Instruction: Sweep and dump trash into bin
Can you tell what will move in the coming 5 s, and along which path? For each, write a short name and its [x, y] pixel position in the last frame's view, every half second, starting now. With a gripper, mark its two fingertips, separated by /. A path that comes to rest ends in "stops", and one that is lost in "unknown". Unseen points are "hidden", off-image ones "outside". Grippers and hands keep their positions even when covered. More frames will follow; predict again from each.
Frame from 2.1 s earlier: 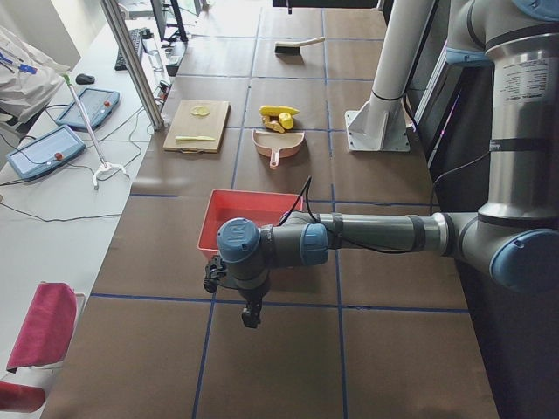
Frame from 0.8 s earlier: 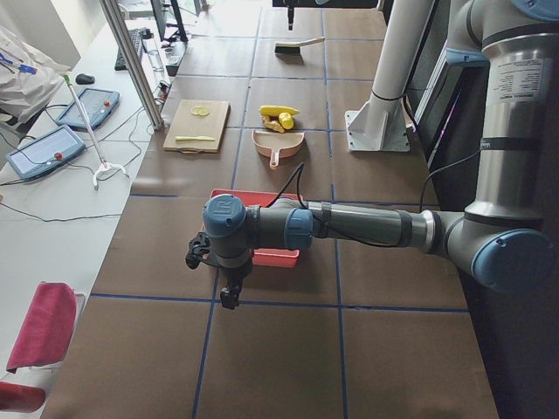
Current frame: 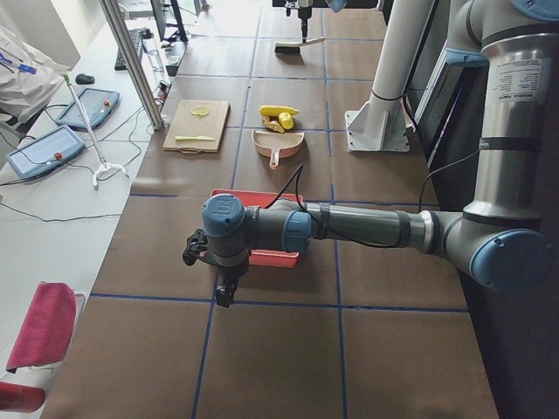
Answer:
robot's left gripper: [231, 301]/[244, 272] [231, 300]/[244, 271] [231, 300]/[244, 270] [231, 299]/[244, 270] [224, 277]/[240, 249] [214, 225]/[237, 206] [225, 167]/[249, 154] [247, 141]/[270, 133] [260, 141]/[282, 138] [265, 148]/[286, 146] [263, 152]/[284, 151]

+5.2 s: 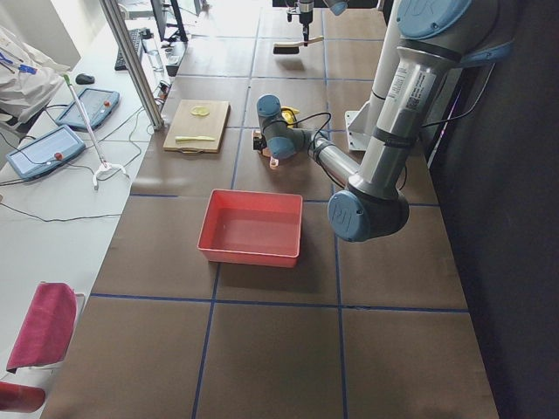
hand brush with black bristles: [294, 46] [294, 46] [294, 46] [294, 46] [294, 46] [294, 46] [294, 47] [291, 50] [288, 53] [285, 57] [290, 67]
robot's left gripper: [263, 153]/[284, 152] [270, 155]/[291, 154] [272, 158]/[291, 156] [277, 159]/[286, 158] [276, 157]/[283, 157] stops
robot's right gripper: [309, 53]/[309, 50] [309, 53]/[309, 50] [309, 53]/[309, 50] [309, 52]/[309, 50] [309, 52]/[309, 50] [309, 52]/[309, 50] [309, 52]/[309, 50] [308, 51]/[308, 49] [302, 50]/[302, 48] [300, 61]/[301, 58] [306, 71]/[306, 69]

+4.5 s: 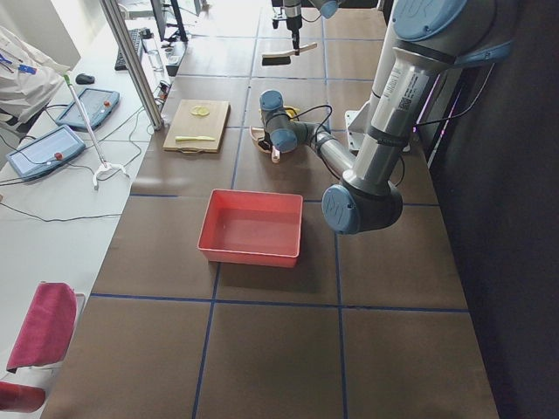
hand brush with black bristles: [285, 57] [290, 67] [294, 77] [295, 85] [296, 92] [295, 99] [294, 104] [293, 109] [292, 114] [296, 121] [297, 122]
yellow corn cob: [279, 111] [279, 111] [279, 111] [279, 111] [279, 111] [278, 112] [277, 114] [275, 119] [274, 124] [274, 130] [274, 132]
robot's right gripper: [300, 60]/[300, 58] [306, 71]/[306, 69] [310, 80]/[310, 78] [309, 92]/[309, 90] [306, 98]/[307, 95] [307, 103]/[307, 100] [305, 108]/[305, 105] [303, 113]/[303, 111] [302, 120]/[302, 117] [307, 125]/[307, 123] [307, 130]/[307, 127]

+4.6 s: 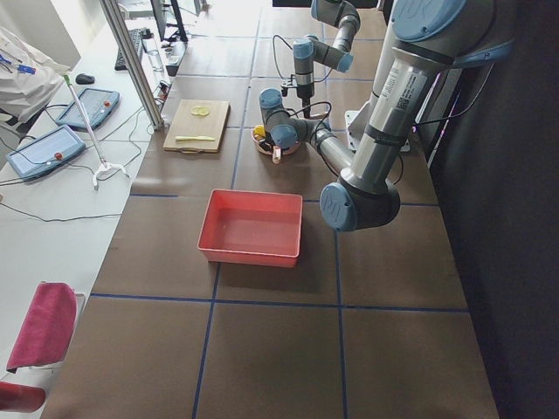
hand brush with black bristles: [297, 122] [297, 122] [297, 121] [297, 121] [294, 115] [290, 108] [288, 103] stops
beige dustpan: [277, 142] [277, 142] [277, 142] [277, 142] [277, 142] [277, 142] [274, 138] [265, 136] [253, 135] [240, 160] [227, 190]
yellow corn cob: [274, 131] [274, 132] [274, 133] [273, 134] [273, 134] [273, 134] [271, 130] [261, 127] [248, 125] [236, 151] [224, 181]
robot's left gripper: [274, 156]/[281, 155] [274, 156]/[281, 155] [274, 156]/[281, 155] [274, 156]/[282, 156] [274, 156]/[282, 156] [275, 156]/[282, 155] [274, 152]/[281, 152] [266, 146]/[274, 146] [255, 149]/[263, 148] [239, 172]/[248, 171] [229, 211]/[239, 210]
robot's right gripper: [307, 127]/[307, 125] [307, 130]/[307, 127] [308, 130]/[308, 128] [306, 126]/[306, 123] [307, 118]/[307, 115] [301, 113]/[302, 110] [299, 106]/[299, 103] stops

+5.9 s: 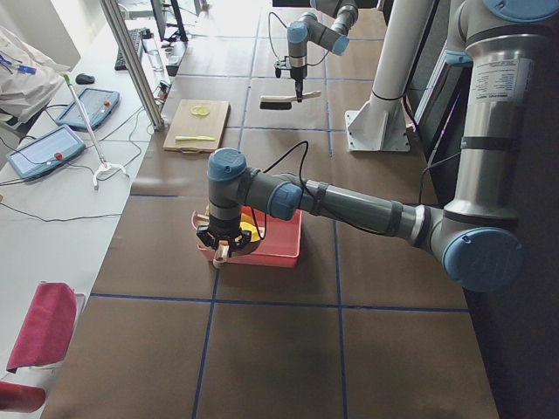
beige dustpan: [225, 236] [228, 246] [228, 235] [226, 210] [236, 181] [253, 150] [270, 141] [280, 140] stops
yellow corn cob: [238, 227] [251, 218] [256, 214] stops
yellow toy potato: [249, 233] [267, 226] [277, 223] [283, 221] stops
robot's left gripper: [219, 254]/[230, 255] [214, 259]/[225, 262] [208, 254]/[219, 256] [218, 232]/[229, 233] [225, 195]/[235, 195] [252, 165]/[260, 165] [271, 153]/[279, 153] [279, 154]/[286, 153] [280, 154]/[288, 154] [273, 150]/[292, 149] [270, 140]/[291, 137]

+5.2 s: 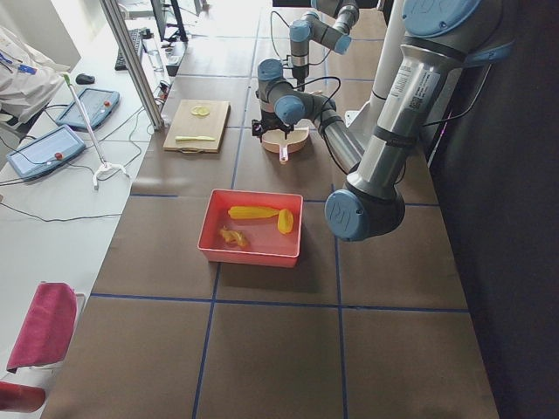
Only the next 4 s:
hand brush with black bristles: [286, 100] [286, 100] [286, 100] [286, 100] [280, 88] [273, 72] [267, 49] [276, 44] [284, 39]
robot's left gripper: [262, 143]/[284, 140] [232, 184]/[256, 179] [215, 262]/[237, 242] [241, 305]/[252, 274] [246, 317]/[254, 285] [249, 321]/[256, 289] [259, 317]/[263, 284] [259, 309]/[264, 277] [260, 306]/[265, 275]
robot's right gripper: [302, 105]/[302, 102] [302, 105]/[302, 102] [302, 105]/[302, 102] [302, 105]/[302, 102] [297, 98]/[297, 95] [289, 77]/[288, 74] [284, 50]/[284, 47] [298, 40]/[297, 38] [302, 43]/[302, 41]

